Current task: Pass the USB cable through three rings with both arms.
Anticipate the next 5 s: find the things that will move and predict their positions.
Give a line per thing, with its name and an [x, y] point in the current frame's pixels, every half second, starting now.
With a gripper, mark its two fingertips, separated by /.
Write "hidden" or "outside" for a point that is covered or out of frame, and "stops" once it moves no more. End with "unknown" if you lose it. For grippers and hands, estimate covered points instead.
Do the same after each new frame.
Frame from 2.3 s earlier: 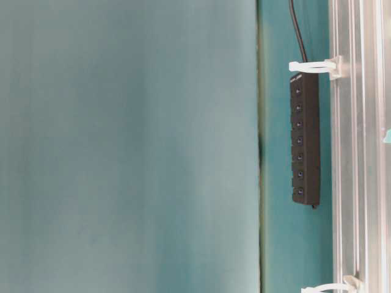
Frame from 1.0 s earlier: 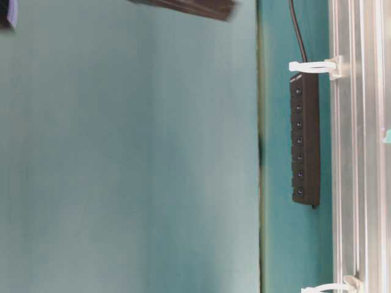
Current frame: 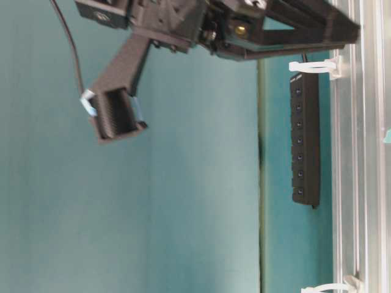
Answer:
black USB cable: hidden hidden hidden hidden hidden hidden hidden [378, 77] [321, 43] [264, 9] hidden
right gripper: [359, 33]/[344, 45] [382, 38]/[362, 57] [390, 49]/[382, 67] [390, 55]/[390, 70] [390, 55]/[390, 66] [390, 56]/[390, 59] [390, 52]/[390, 57] [389, 43]/[387, 48] outside outside outside

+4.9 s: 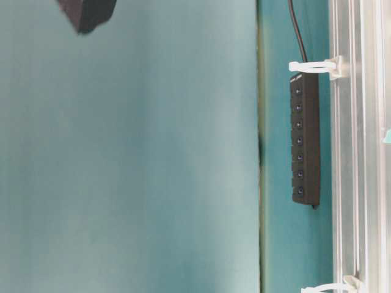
left gripper: outside outside outside outside outside [118, 280]/[112, 278] [134, 214]/[128, 212] [155, 128]/[149, 126] [215, 81]/[209, 78] [280, 23]/[273, 20] [307, 2]/[299, 0]

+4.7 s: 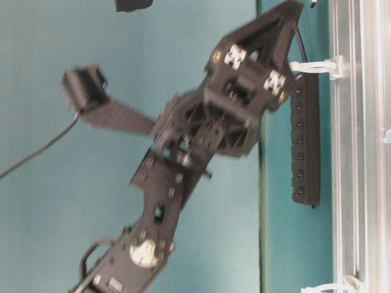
left gripper: [299, 3]/[293, 1] [313, 1]/[304, 0] [324, 0]/[313, 0] [326, 0]/[315, 0] [328, 0]/[317, 0] [336, 0]/[325, 0] [336, 0]/[325, 0] [336, 0]/[319, 0] [330, 0]/[315, 0] [329, 0]/[318, 0] [330, 0]/[322, 0]

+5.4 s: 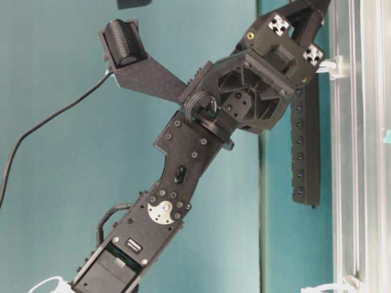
black USB cable: hidden hidden [294, 2] [294, 7] [292, 16] [299, 29] [313, 36] [317, 38] [321, 45] [321, 48] [321, 51]
right gripper: outside outside outside [309, 2]/[305, 5] [309, 5]/[306, 9] [318, 10]/[314, 16] [331, 13]/[327, 19] [334, 18]/[331, 24] [337, 34]/[333, 39] [336, 45]/[333, 49] [336, 56]/[332, 60]
left gripper: [331, 0]/[326, 0] [315, 3]/[309, 2] [295, 6]/[290, 4] [296, 10]/[291, 7] [295, 20]/[288, 18] [284, 55]/[270, 57] [270, 116]/[247, 118] [265, 146]/[242, 145] [269, 139]/[249, 138] [294, 114]/[279, 113] [319, 90]/[308, 88]

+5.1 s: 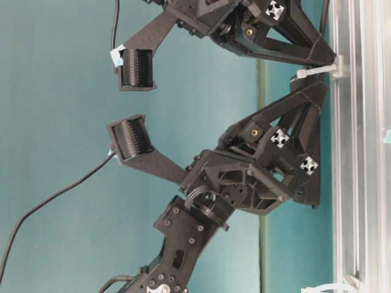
black USB cable: [321, 52] [322, 58] [322, 65] [320, 77] [303, 84] [301, 84] [299, 88] [298, 91] [311, 94] [321, 98] [320, 113]
right gripper: [335, 58]/[332, 62] [331, 54]/[326, 57] [327, 51]/[321, 53] [310, 60]/[304, 62] [294, 111]/[289, 112] [290, 134]/[287, 137] [289, 137]/[285, 140] [288, 139]/[284, 142] [313, 131]/[309, 135] [329, 133]/[325, 138] [329, 162]/[326, 167]
left gripper: [324, 85]/[314, 83] [326, 101]/[317, 99] [327, 118]/[321, 115] [322, 142]/[317, 139] [280, 165]/[274, 162] [278, 167]/[272, 163] [272, 172]/[261, 171] [254, 188]/[240, 187] [211, 255]/[201, 251] outside outside

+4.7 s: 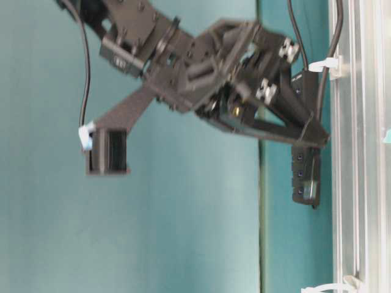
black USB cable: [321, 101] [319, 121] [330, 133] [334, 142] [336, 147] stops
right gripper: [329, 139]/[325, 144] [330, 178]/[326, 184] [347, 202]/[343, 207] [349, 224]/[345, 229] [350, 235]/[346, 241] [346, 242]/[342, 248] [346, 255]/[342, 261] [347, 271]/[342, 276] [345, 280]/[341, 284] stops

